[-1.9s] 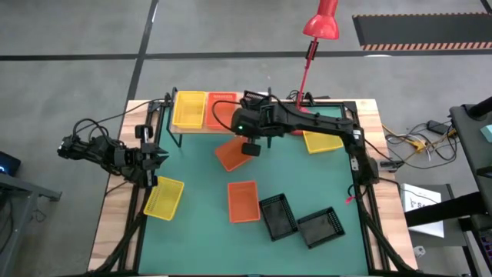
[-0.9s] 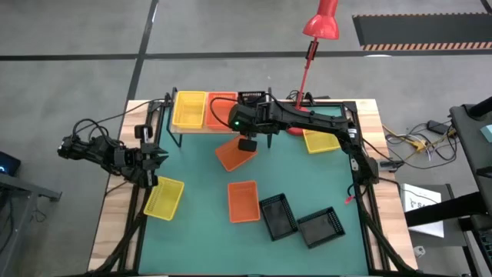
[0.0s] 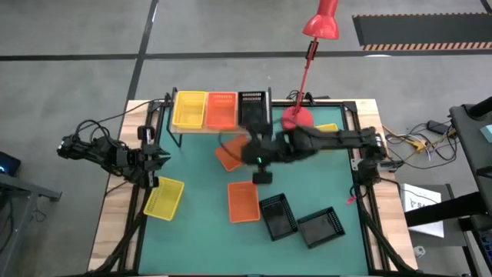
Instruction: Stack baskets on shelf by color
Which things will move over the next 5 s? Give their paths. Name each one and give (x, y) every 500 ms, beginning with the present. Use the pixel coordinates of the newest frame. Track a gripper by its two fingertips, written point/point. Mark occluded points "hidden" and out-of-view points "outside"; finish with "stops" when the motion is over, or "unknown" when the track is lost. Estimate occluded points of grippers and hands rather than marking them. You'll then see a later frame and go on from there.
robot's left gripper: (176, 159)/(176, 160) (190, 166)/(190, 168) (215, 178)/(214, 179) (234, 190)/(234, 191) (246, 219)/(246, 220) (255, 230)/(255, 231) (248, 233)/(248, 237) (245, 218)/(247, 228) (242, 216)/(244, 225) (245, 219)/(246, 223) (247, 220)/(247, 220)
robot's right gripper: (248, 155)/(248, 155) (250, 187)/(250, 187) (269, 182)/(269, 182) (282, 177)/(282, 177) (290, 173)/(290, 173) (288, 164)/(288, 164) (295, 159)/(295, 159) stops

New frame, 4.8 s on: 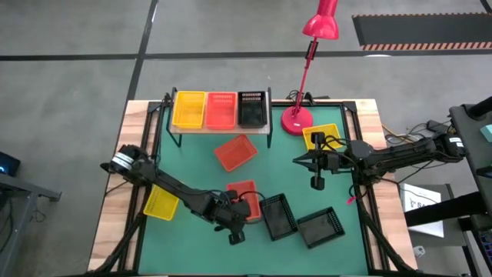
red plastic basket: (244, 201) (244, 183) (232, 138) (221, 105) (222, 101) (221, 104) (221, 105) stops
robot's left gripper: (246, 221)/(246, 221) (246, 209)/(246, 209) (228, 155)/(228, 155) (220, 121)/(220, 121) (221, 116)/(221, 116) (221, 117)/(221, 117) (221, 116)/(221, 118) (225, 124)/(225, 129) (245, 189)/(245, 193) (211, 206)/(212, 209) (166, 224)/(165, 228)

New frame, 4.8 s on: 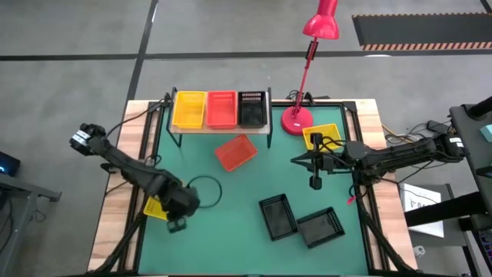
yellow plastic basket: (164, 199) (164, 199) (163, 199) (163, 201) (176, 202) (199, 194) (203, 169) (195, 134) (188, 106) stops
robot's left gripper: (178, 215)/(178, 218) (162, 219)/(160, 226) (166, 217)/(164, 225) (167, 223)/(167, 223) (180, 223)/(180, 223) (203, 216)/(203, 216) (218, 180)/(218, 180) (208, 120)/(208, 120) (197, 112)/(197, 112) (196, 115)/(196, 115) (193, 121)/(193, 121)

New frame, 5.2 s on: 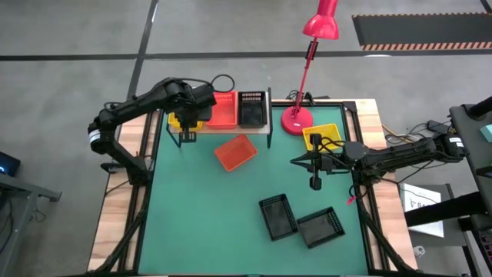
robot's left gripper: (192, 123)/(192, 123) (192, 123)/(192, 123) (193, 123)/(193, 127) (205, 127)/(205, 130) (227, 160)/(227, 160) (231, 204)/(231, 204) (226, 188)/(226, 188) (216, 171)/(216, 171) (211, 165)/(212, 165) (206, 163)/(206, 163) (197, 156)/(197, 156)
robot's right gripper: (290, 161)/(290, 161) (290, 161)/(290, 161) (290, 161)/(290, 161) (290, 161)/(290, 161) (290, 162)/(290, 162) (289, 161)/(289, 161) (286, 170)/(286, 170) (272, 170)/(272, 170) (255, 168)/(255, 168) (233, 171)/(234, 165) (216, 169)/(219, 160)

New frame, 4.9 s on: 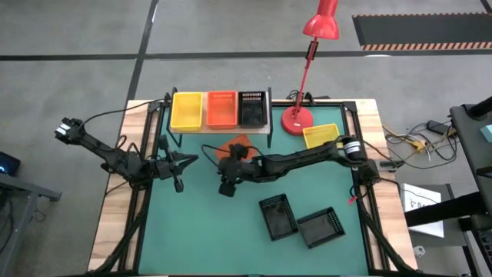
red plastic basket: (236, 152) (236, 152) (234, 154) (226, 162) (223, 169) (223, 148) (223, 132) (221, 118) (220, 104) (221, 99) (221, 106)
robot's right gripper: (217, 170)/(220, 161) (219, 164)/(222, 156) (222, 163)/(223, 160) (224, 179)/(224, 179) (227, 188)/(227, 188) (227, 169)/(227, 169) (223, 136)/(223, 136) (221, 118)/(221, 118) (221, 115)/(221, 115) (222, 114)/(222, 112) (221, 117)/(222, 111)

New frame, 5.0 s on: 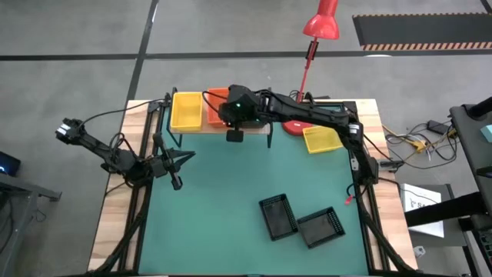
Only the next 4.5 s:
robot's right gripper: (221, 117)/(222, 111) (220, 113)/(221, 113) (217, 121)/(217, 121) (225, 121)/(225, 121) (234, 135)/(234, 135) (234, 127)/(234, 127) (241, 131)/(241, 131) (263, 163)/(263, 163) (285, 164)/(285, 164) (304, 150)/(307, 148)

